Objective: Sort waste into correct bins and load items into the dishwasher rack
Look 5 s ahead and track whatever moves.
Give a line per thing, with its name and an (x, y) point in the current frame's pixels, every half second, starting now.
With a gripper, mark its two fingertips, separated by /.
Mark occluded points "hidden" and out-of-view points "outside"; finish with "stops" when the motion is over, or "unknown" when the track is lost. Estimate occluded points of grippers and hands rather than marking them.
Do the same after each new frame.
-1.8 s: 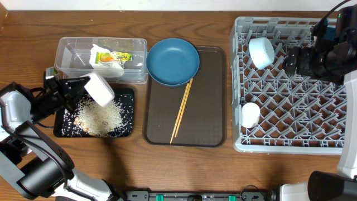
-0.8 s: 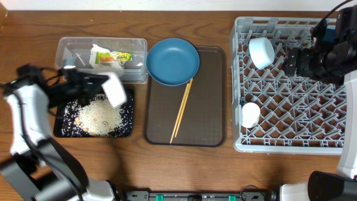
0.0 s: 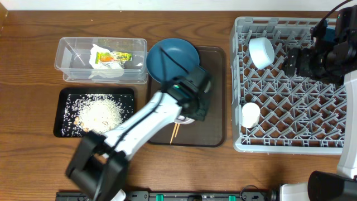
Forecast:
pale pink bowl: (183, 109) (193, 117) (197, 118) (197, 117) (197, 117) (202, 110) (216, 92) (229, 75) (265, 70) (291, 65) (292, 59)
robot's left gripper: (200, 111)/(200, 111) (206, 118)/(210, 120) (185, 98)/(199, 100) (131, 79)/(146, 75) (126, 80)/(148, 74) (120, 82)/(145, 77) stops
robot's right gripper: (283, 66)/(313, 72) (283, 66)/(313, 72) (271, 63)/(297, 67) (210, 77)/(233, 71) (199, 97)/(210, 93) (204, 111)/(212, 107) (209, 110)/(209, 110) (251, 73)/(251, 73) (317, 71)/(317, 71) (303, 66)/(303, 66) (304, 56)/(304, 56)

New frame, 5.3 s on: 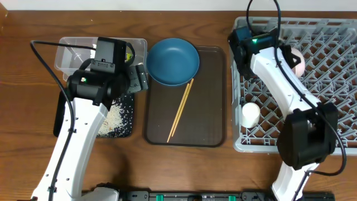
pale pink bowl: (290, 63) (286, 69) (278, 75) (266, 86) (266, 89) stops
dark blue plate: (173, 62) (173, 62) (173, 62) (173, 62) (173, 62) (173, 62) (173, 65) (174, 70) (177, 74) (182, 75) (190, 59)
robot's right gripper: (298, 61)/(298, 61) (293, 69)/(293, 69) (273, 82)/(283, 76) (257, 76)/(280, 67) (205, 39)/(233, 36) (194, 59)/(210, 60) (197, 69)/(200, 69) (200, 72)/(200, 72) (204, 76)/(204, 76) (208, 71)/(208, 71) (219, 53)/(219, 53)

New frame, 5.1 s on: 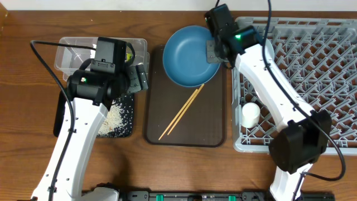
dark blue plate: (192, 56) (230, 42) (270, 30) (296, 26) (316, 22) (324, 25) hidden hidden (334, 36) hidden (297, 48)
robot's right gripper: (222, 51)/(222, 51) (266, 37)/(266, 37) (304, 37)/(304, 37) (341, 29)/(341, 29) outside outside outside outside (322, 28)/(342, 10) (309, 8)/outside (264, 11)/(292, 14)

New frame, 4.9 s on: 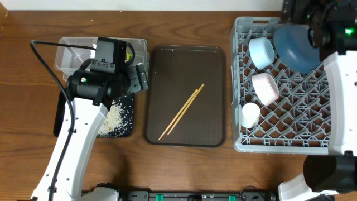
wooden chopstick: (178, 114) (178, 114) (178, 114) (178, 114) (178, 114) (180, 116) (182, 118) (182, 116) (188, 114) (188, 111) (188, 111)
wooden chopstick: (186, 109) (186, 109) (186, 109) (186, 109) (186, 109) (187, 111) (189, 113) (189, 111) (192, 108) stops
robot's right gripper: (278, 3)/(312, 4) (199, 55)/(219, 57) (189, 88)/(200, 89) (183, 93)/(194, 95) (188, 102)/(196, 103) (190, 104)/(195, 104) (192, 106)/(199, 106) (191, 100)/(197, 101) (193, 97)/(196, 97) (188, 91)/(193, 90) (198, 93)/(203, 93)

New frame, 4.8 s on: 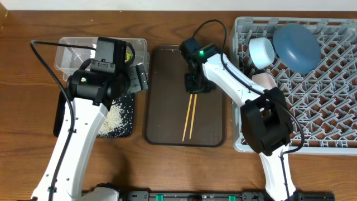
wooden chopstick: (194, 108) (191, 107) (190, 107) (191, 108) (204, 106) (235, 99) (266, 92) (285, 91) (288, 98) (290, 105) (291, 108)
robot's right gripper: (197, 92)/(202, 92) (194, 93)/(199, 93) (192, 95)/(197, 94) (190, 91)/(196, 90) (192, 94)/(197, 93) (195, 94)/(195, 94) (242, 58)/(242, 58) (318, 87)/(318, 87) (327, 98)/(328, 99) (323, 91)/(327, 97) (242, 58)/(264, 65)

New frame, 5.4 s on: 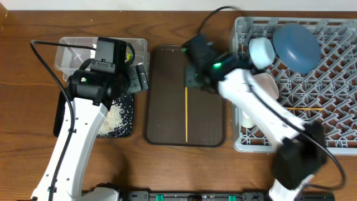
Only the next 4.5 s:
wooden chopstick: (186, 111) (186, 111) (189, 111) (210, 90) (273, 92) (292, 105) (292, 113) (292, 116) stops
robot's right gripper: (188, 80)/(200, 80) (186, 96)/(193, 96) (189, 99)/(189, 99) (206, 81)/(206, 81) (302, 75)/(302, 75) (318, 107)/(318, 107) (320, 90)/(317, 112) (310, 69)/(331, 95) (295, 97)/(327, 114) (296, 84)/(330, 93)

